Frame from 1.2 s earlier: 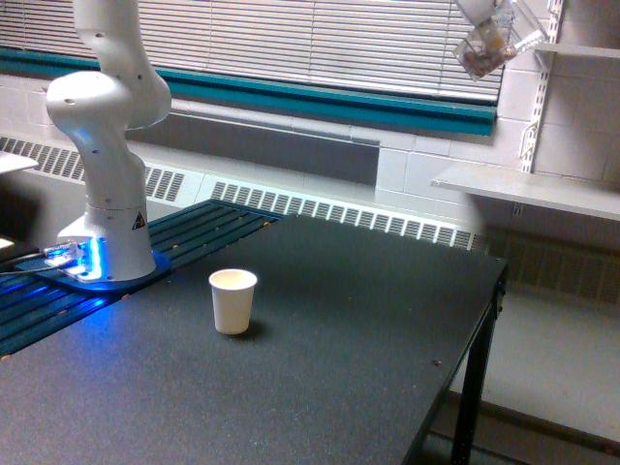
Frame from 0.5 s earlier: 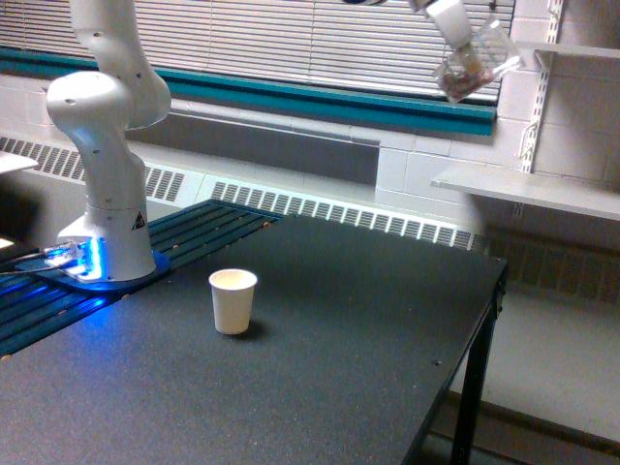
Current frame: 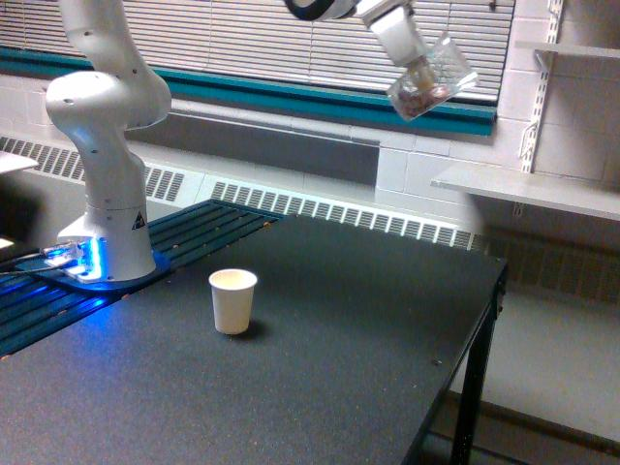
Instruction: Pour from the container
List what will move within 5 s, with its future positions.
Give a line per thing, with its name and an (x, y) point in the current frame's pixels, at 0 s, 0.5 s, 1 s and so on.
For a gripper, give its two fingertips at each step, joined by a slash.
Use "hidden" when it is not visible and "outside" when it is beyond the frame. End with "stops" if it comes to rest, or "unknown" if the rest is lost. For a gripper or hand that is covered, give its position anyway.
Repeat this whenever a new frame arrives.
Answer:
clear plastic container: (432, 78) (394, 110) (348, 147) (319, 173) (294, 195) (287, 208) (280, 204) (268, 203) (251, 203) (232, 210) (213, 224)
small pink candies: (418, 101) (380, 130) (335, 165) (307, 188) (283, 208) (277, 221) (268, 217) (256, 215) (238, 216) (219, 223) (199, 236)
white robot gripper: (424, 85)/(434, 76) (382, 119)/(395, 107) (333, 159)/(350, 146) (304, 184)/(321, 171) (281, 205)/(297, 192) (275, 219)/(291, 204) (269, 214)/(281, 201) (257, 210)/(270, 198) (240, 210)/(252, 199) (222, 218)/(232, 205) (205, 231)/(212, 216)

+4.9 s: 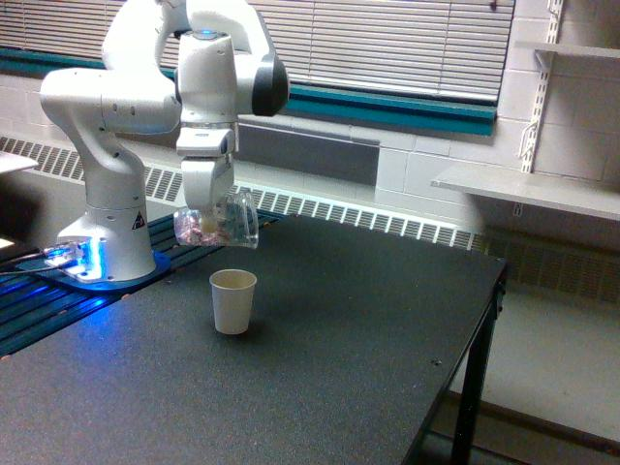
clear plastic container: (217, 220) (192, 232) (169, 232) (179, 221) (189, 228) (181, 228) (175, 228) (171, 226) (170, 225) (176, 225) (179, 226)
small pink candies: (203, 232) (178, 243) (155, 240) (166, 231) (176, 236) (168, 235) (165, 236) (171, 240) (187, 256) (231, 310) (236, 316)
white robot gripper: (208, 228)/(216, 213) (183, 238)/(192, 223) (157, 236)/(170, 222) (171, 226)/(180, 213) (183, 233)/(189, 219) (174, 233)/(181, 219) (167, 233)/(175, 218) (162, 231)/(171, 217) (160, 230)/(169, 216) (169, 233)/(175, 218) (173, 234)/(179, 219)

